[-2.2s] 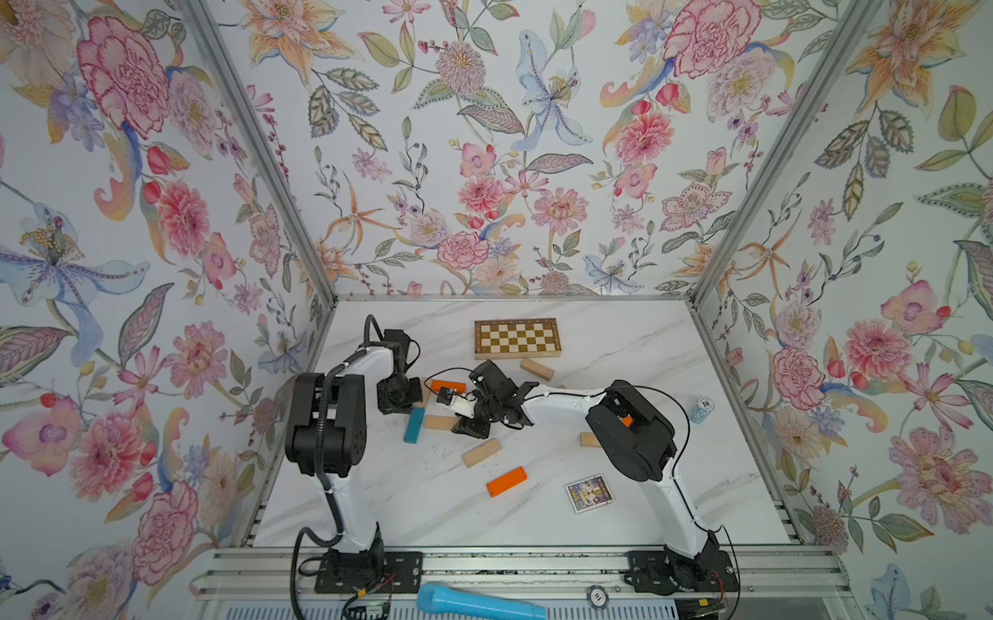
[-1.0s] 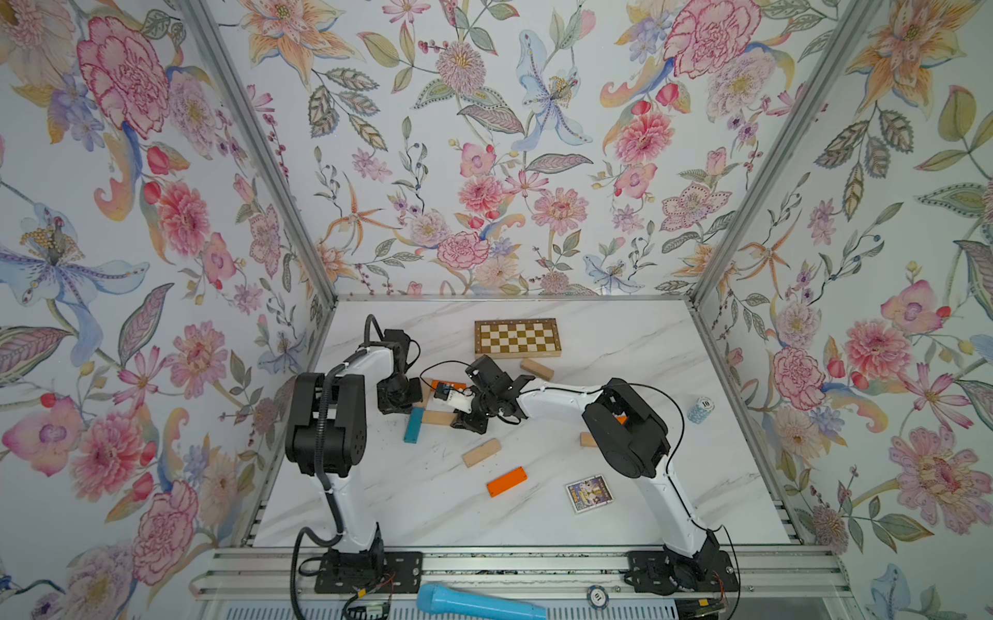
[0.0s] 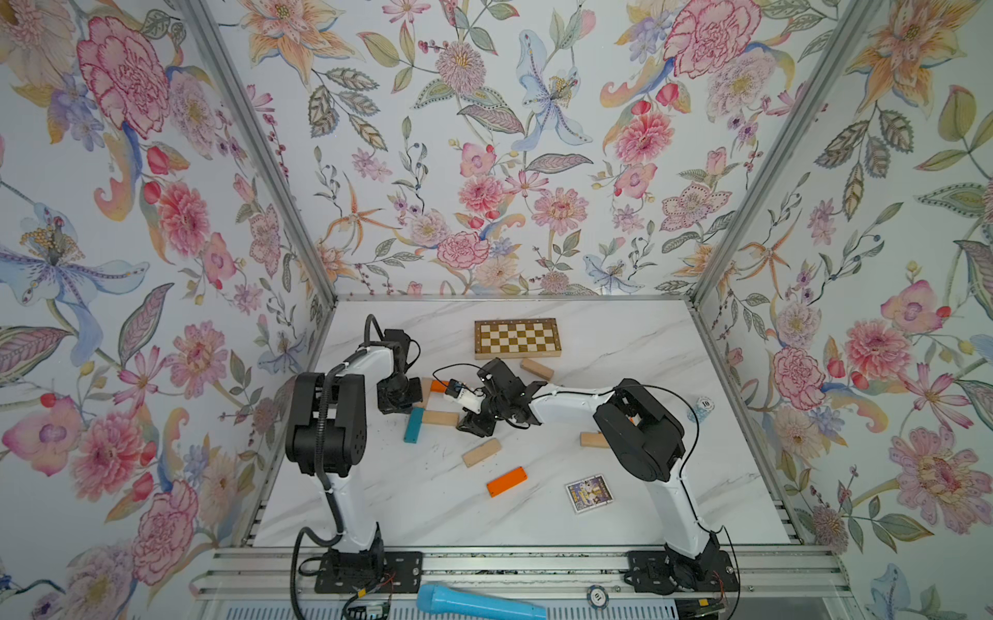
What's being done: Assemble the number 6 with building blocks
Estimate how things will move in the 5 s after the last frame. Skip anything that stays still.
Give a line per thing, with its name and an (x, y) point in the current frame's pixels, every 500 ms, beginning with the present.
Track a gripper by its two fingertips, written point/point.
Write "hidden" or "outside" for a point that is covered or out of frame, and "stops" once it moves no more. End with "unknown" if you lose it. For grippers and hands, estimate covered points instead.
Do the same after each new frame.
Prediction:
robot's left gripper: (410, 412)/(410, 412) (410, 412)/(410, 412) (410, 412)/(410, 412) (410, 412)/(410, 412) (410, 412)/(410, 412) (410, 412)/(410, 412) (410, 412)/(410, 412) (399, 413)/(408, 410) (367, 384)/(405, 374) (379, 407)/(421, 400) (386, 410)/(425, 401)
robot's right gripper: (458, 428)/(464, 411) (453, 415)/(461, 398) (447, 422)/(453, 403) (444, 428)/(449, 408) (446, 427)/(450, 410) (446, 425)/(450, 411) (445, 426)/(450, 410) (449, 412)/(458, 392) (496, 423)/(513, 403) (501, 463)/(507, 437) (506, 494)/(505, 468)

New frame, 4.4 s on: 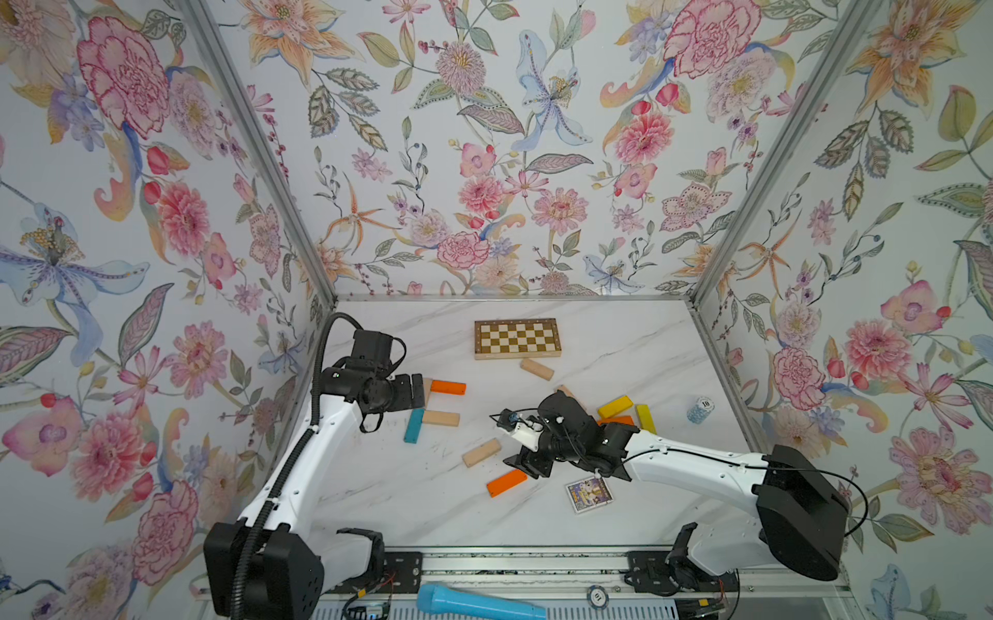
orange block: (506, 482) (506, 482) (506, 482) (495, 452) (473, 415) (460, 434) (455, 451) stops
robot's left gripper: (379, 400)/(421, 394) (385, 411)/(424, 402) (385, 410)/(424, 400) (380, 394)/(419, 381) (378, 389)/(415, 372) (331, 403)/(370, 377) (310, 412)/(348, 383) (309, 413)/(347, 384) (338, 417)/(368, 398) (422, 455)/(423, 455) (442, 477)/(443, 476)
robot's right gripper: (505, 461)/(514, 435) (505, 491)/(506, 465) (504, 497)/(501, 479) (492, 457)/(495, 448) (465, 401)/(473, 401) (452, 424)/(460, 426) (452, 444)/(460, 446) (440, 441)/(458, 445) (466, 411)/(479, 413) (483, 406)/(489, 406) (476, 419)/(477, 419)

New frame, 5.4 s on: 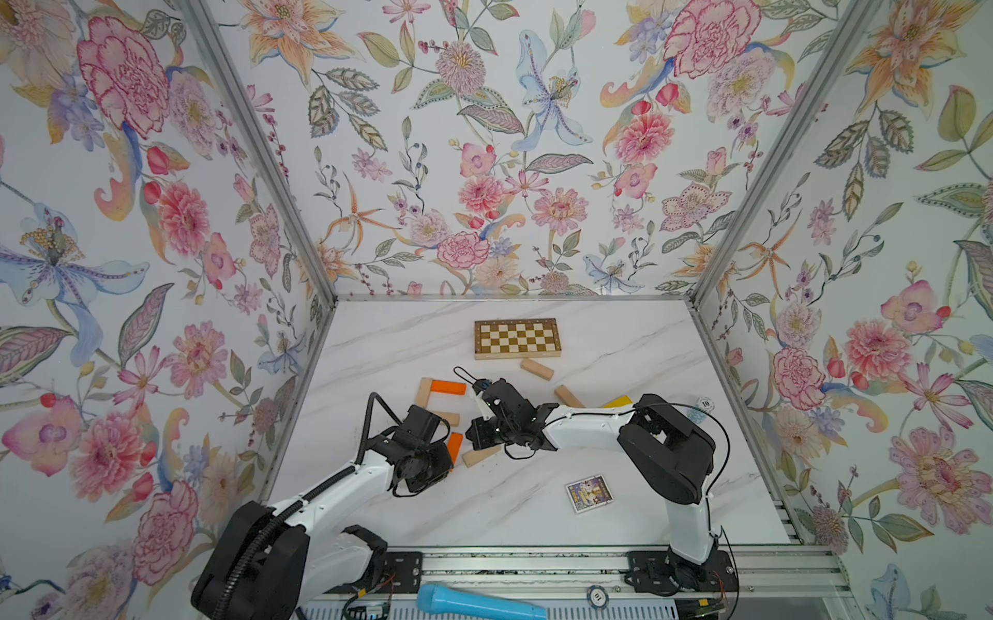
robot's right gripper: (467, 435)/(467, 435) (464, 439)/(465, 439) (461, 439)/(462, 439) (460, 438)/(461, 438) (459, 437)/(459, 437) (459, 437)/(459, 437) (459, 437)/(460, 437) (480, 429)/(480, 429) (486, 422)/(487, 422) stops

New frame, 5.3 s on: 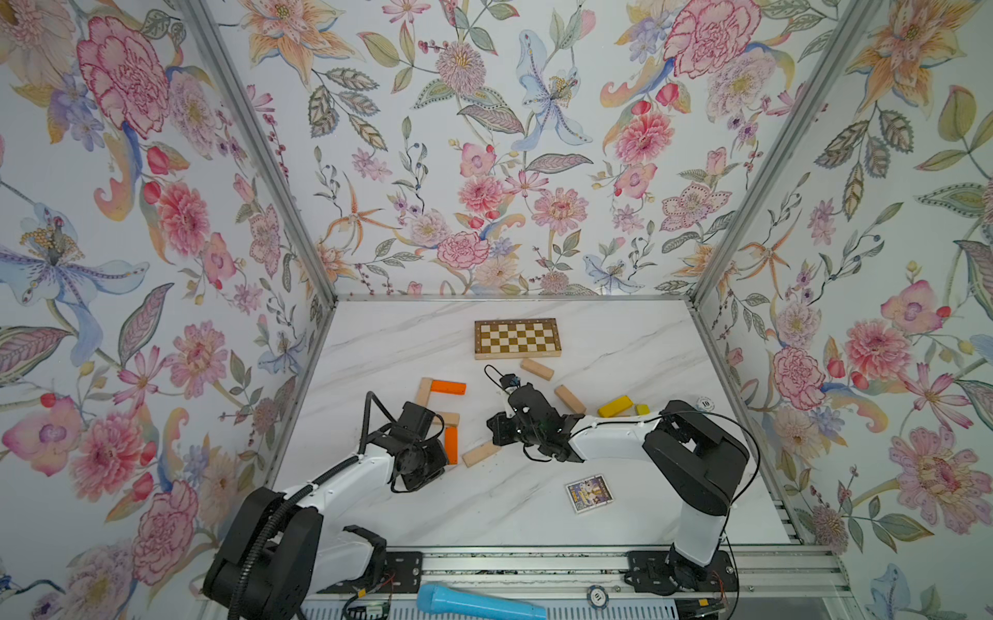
robot's left gripper: (443, 471)/(443, 471) (447, 472)/(448, 472) (444, 468)/(444, 467) (443, 465)/(444, 465) (448, 469)/(449, 468) (450, 477)/(451, 477) (454, 473)/(455, 473) (452, 472)/(452, 472) (430, 455)/(439, 448) (395, 428)/(422, 413) (383, 419)/(412, 404)
robot's right gripper: (487, 423)/(488, 423) (490, 425)/(491, 425) (490, 427)/(495, 425) (489, 430)/(495, 428) (489, 429)/(495, 426) (490, 429)/(496, 426) (494, 430)/(499, 427) (496, 430)/(501, 427) (483, 440)/(494, 425) (486, 458)/(489, 433) (482, 460)/(480, 436)

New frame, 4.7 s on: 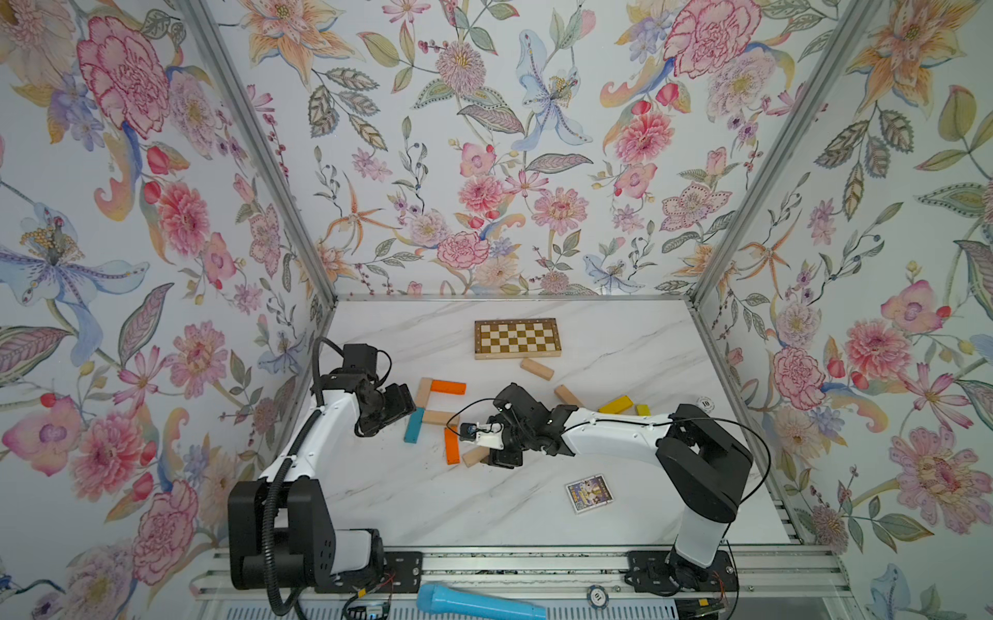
plain wooden block: (481, 453) (481, 453) (484, 468) (452, 456) (413, 457) (416, 453) stops
robot's left gripper: (386, 423)/(415, 408) (384, 414)/(413, 400) (383, 410)/(413, 396) (349, 408)/(383, 384) (310, 422)/(342, 390) (311, 424)/(342, 391) (312, 425)/(343, 393) (312, 425)/(343, 393) (331, 427)/(357, 400) (377, 428)/(384, 423) (395, 440)/(395, 439)
robot's right gripper: (483, 461)/(484, 436) (482, 460)/(479, 438) (487, 472)/(486, 463) (456, 462)/(456, 451) (415, 462)/(416, 453) (418, 458)/(420, 448) (420, 458)/(421, 449) (418, 461)/(421, 442) (409, 444)/(417, 423) (466, 442)/(469, 439) (474, 452)/(474, 451)

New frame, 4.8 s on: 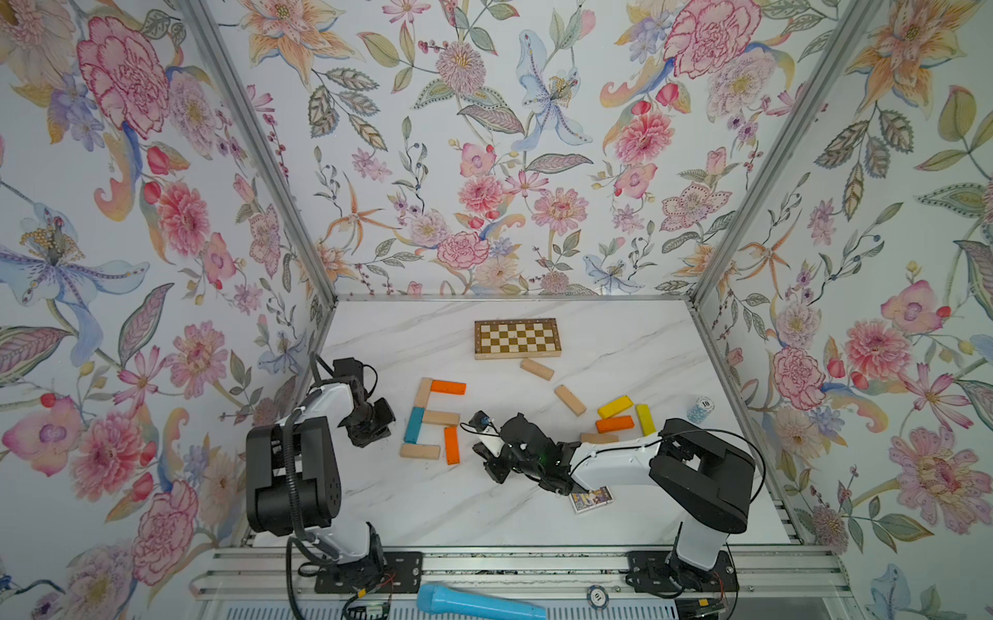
robot's left gripper: (389, 434)/(390, 433) (397, 440)/(398, 440) (397, 440)/(398, 440) (399, 440)/(399, 440) (399, 440)/(400, 440) (400, 440)/(401, 440) (400, 440)/(401, 440) (400, 440)/(401, 440) (400, 440)/(401, 440) (390, 422)/(399, 417) (417, 360)/(456, 359)
robot's right gripper: (474, 449)/(475, 448) (468, 458)/(468, 458) (458, 466)/(458, 465) (454, 465)/(454, 465) (448, 466)/(448, 465) (453, 466)/(453, 465) (462, 465)/(463, 463) (455, 463)/(456, 461) (454, 463)/(455, 461) (486, 404)/(496, 395) (569, 394)/(591, 390)

